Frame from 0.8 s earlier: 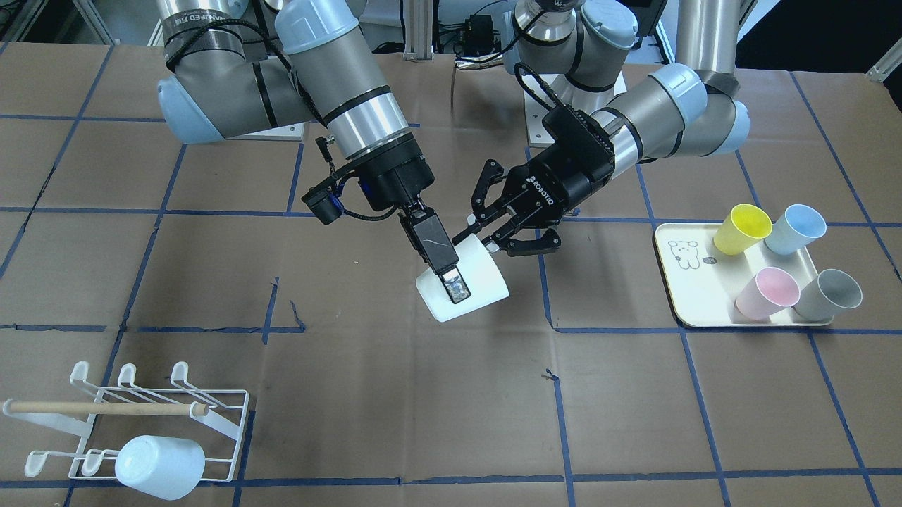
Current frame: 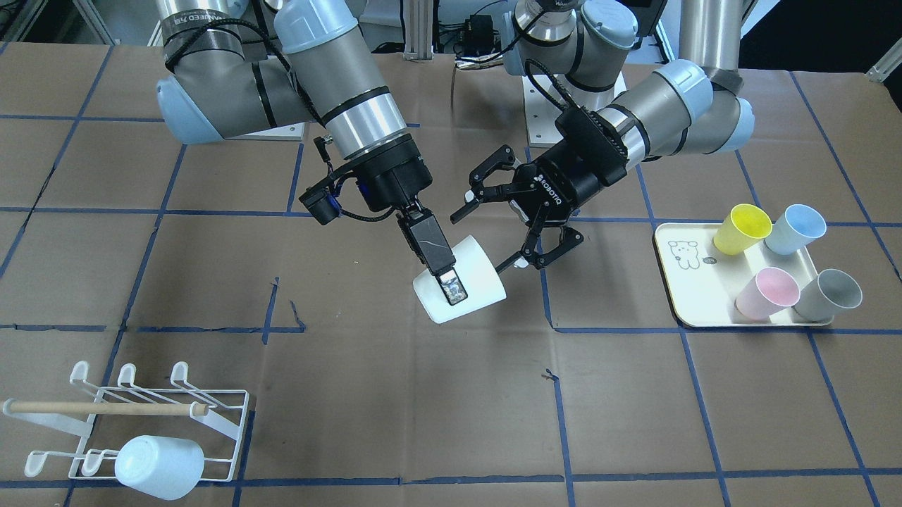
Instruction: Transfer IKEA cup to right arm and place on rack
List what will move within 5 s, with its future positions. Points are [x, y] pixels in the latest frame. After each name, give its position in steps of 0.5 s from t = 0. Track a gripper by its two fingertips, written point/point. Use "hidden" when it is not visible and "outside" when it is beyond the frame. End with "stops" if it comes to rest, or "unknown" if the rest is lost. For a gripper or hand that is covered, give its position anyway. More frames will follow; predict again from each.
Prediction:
white cup: [459, 279] [372, 321] [283, 363] [118, 411] [11, 446] [9, 450] [8, 454] [7, 456] [17, 455] [46, 456] [63, 461]
robot's left gripper: [515, 280]/[470, 226] [601, 302]/[543, 249] [671, 344]/[603, 305] [719, 370]/[648, 354] [723, 336]/[653, 335] [681, 255]/[619, 260] [669, 225]/[609, 232] [663, 219]/[603, 226] stops
robot's right gripper: [457, 297]/[448, 285] [413, 325]/[408, 312] [282, 380]/[267, 370] [110, 422]/[71, 414] outside outside outside [17, 477]/outside [16, 477]/outside [24, 476]/outside [33, 471]/outside

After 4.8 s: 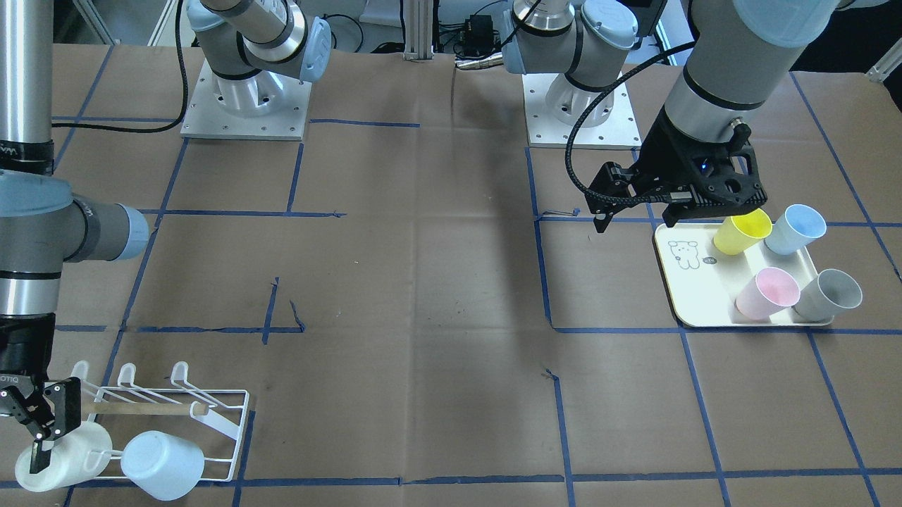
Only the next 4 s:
robot's right gripper: [31, 473]/outside [31, 468]/outside [30, 424]/outside [117, 346]/[22, 352] [219, 243]/[143, 244] [251, 190]/[179, 187] [262, 189]/[189, 187] [255, 191]/[182, 187] [254, 191]/[181, 187]

